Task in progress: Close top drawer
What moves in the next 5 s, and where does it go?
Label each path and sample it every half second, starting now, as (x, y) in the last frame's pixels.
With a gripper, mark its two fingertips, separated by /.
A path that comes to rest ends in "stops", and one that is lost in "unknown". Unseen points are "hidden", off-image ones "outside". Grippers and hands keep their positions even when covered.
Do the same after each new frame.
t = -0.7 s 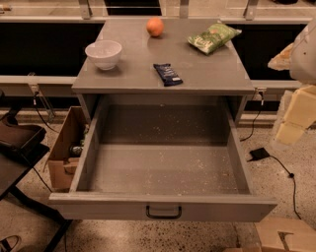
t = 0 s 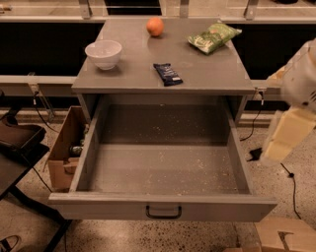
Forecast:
grey top drawer: (163, 157) (163, 157) (163, 157) (163, 157) (163, 157) (163, 152) (163, 146) (163, 138) (163, 128) (163, 123) (163, 123)
robot gripper: (265, 161)/(267, 81) (240, 181)/(246, 148) (231, 213)/(237, 199) (226, 238)/(232, 228) (218, 234)/(222, 227) (220, 218)/(223, 212) (219, 204)/(221, 199) (215, 191)/(217, 186) (208, 175)/(211, 169) (203, 162)/(206, 157) (202, 158)/(205, 154)

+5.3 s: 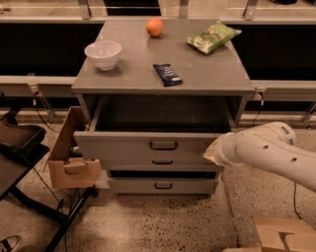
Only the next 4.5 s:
grey top drawer: (163, 120) (163, 117) (163, 114) (163, 111) (163, 109) stops
robot gripper: (204, 157)/(206, 152) (204, 150)/(206, 145) (203, 143)/(206, 138) (203, 136)/(206, 132) (204, 132)/(206, 128) (203, 132)/(206, 126) (201, 142)/(207, 125) (199, 149)/(208, 123) (201, 141)/(207, 123) (207, 132)/(210, 121)

